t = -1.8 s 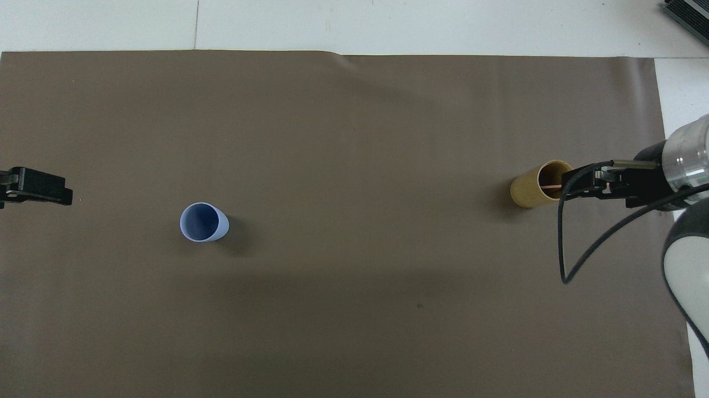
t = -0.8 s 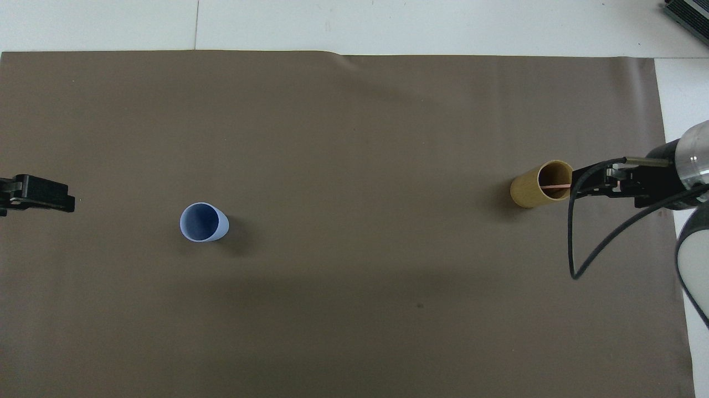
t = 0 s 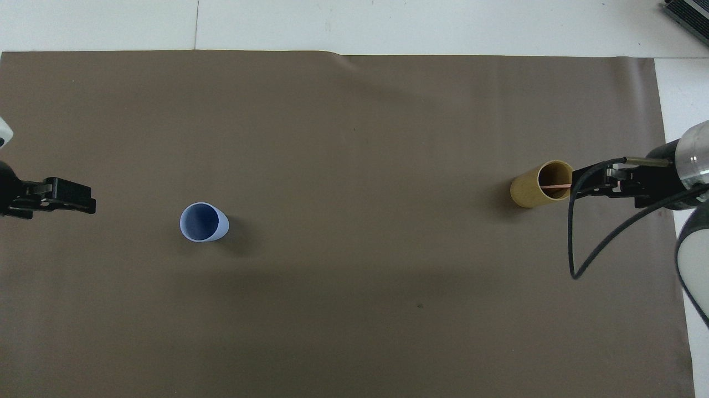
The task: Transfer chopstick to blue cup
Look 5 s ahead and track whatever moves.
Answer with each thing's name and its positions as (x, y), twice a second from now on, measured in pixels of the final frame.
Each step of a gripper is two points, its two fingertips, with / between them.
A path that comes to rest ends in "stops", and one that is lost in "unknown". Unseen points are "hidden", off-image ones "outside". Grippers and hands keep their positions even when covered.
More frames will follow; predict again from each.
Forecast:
blue cup: (204, 222) (204, 222) (204, 222) (204, 222) (205, 224) (205, 217) (269, 205) (344, 218) (370, 228) (377, 229) (378, 229)
robot's left gripper: (133, 204)/(82, 214) (184, 215)/(140, 227) (205, 219)/(165, 232) (206, 221)/(170, 232) (190, 227)/(187, 228) (182, 212)/(180, 212) (246, 206)/(244, 207) (329, 221)/(327, 222) (354, 232)/(352, 233) (358, 233)/(355, 234) (360, 234)/(357, 235)
robot's right gripper: (636, 200)/(575, 192) (635, 200)/(575, 193) (636, 201)/(576, 194) (637, 201)/(577, 194) (638, 200)/(578, 194) (643, 197)/(583, 192) (657, 179)/(602, 179) (651, 176)/(604, 177) (638, 179)/(601, 183) (627, 187)/(599, 190) (628, 184)/(604, 183)

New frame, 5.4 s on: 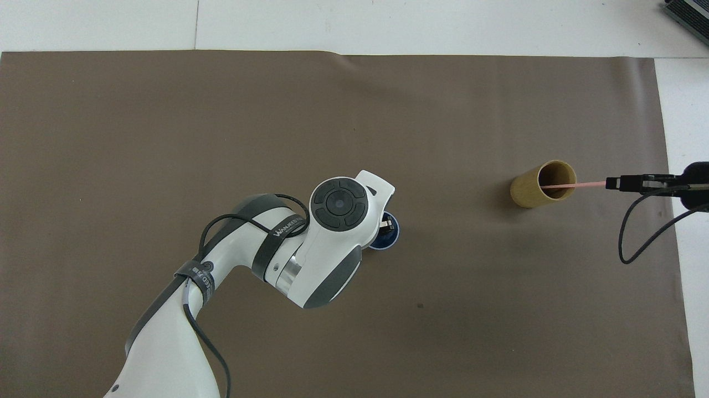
pink chopstick: (583, 185) (584, 184) (586, 178) (588, 179) (561, 186) (513, 189) (446, 207) (395, 221) (383, 234) (384, 249) (385, 251)
robot's left gripper: (368, 232)/(347, 237) (332, 198)/(289, 213) (236, 173)/(188, 188) (153, 181)/(101, 187) (94, 187)/(35, 190) (58, 194)/outside (46, 201)/outside (38, 201)/outside stops
robot's right gripper: (622, 184)/(607, 183) (615, 182)/(612, 182) (620, 174)/(616, 174) (629, 175)/(624, 174) (599, 173)/(593, 173) (531, 182)/(525, 183) (465, 200)/(459, 201) (414, 215)/(408, 216) (409, 226)/(404, 226) (402, 234)/(397, 235) (407, 233)/(394, 236)

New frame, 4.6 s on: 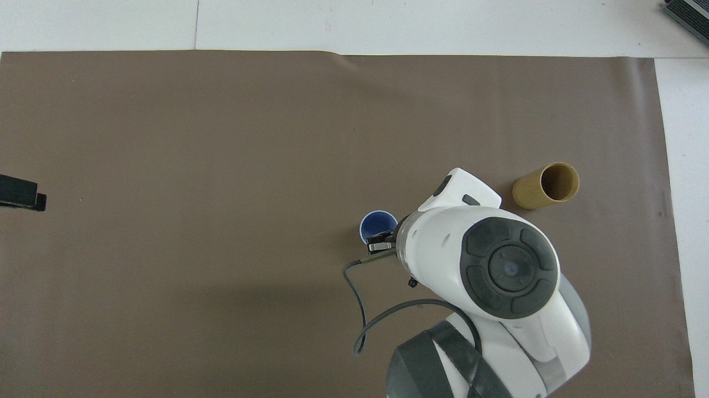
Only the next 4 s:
robot's left gripper: (36, 202)/outside (35, 202)/outside (35, 202)/outside (35, 202)/outside (35, 202)/outside (42, 202)/outside (54, 188)/outside stops
robot's right gripper: (402, 234)/(397, 235) (408, 233)/(393, 236) (450, 211)/(413, 215) (542, 186)/(482, 184) (554, 187)/(493, 184) (574, 187)/(514, 180) (619, 191)/(557, 186) (626, 191)/(564, 186) (632, 205)/(571, 198)

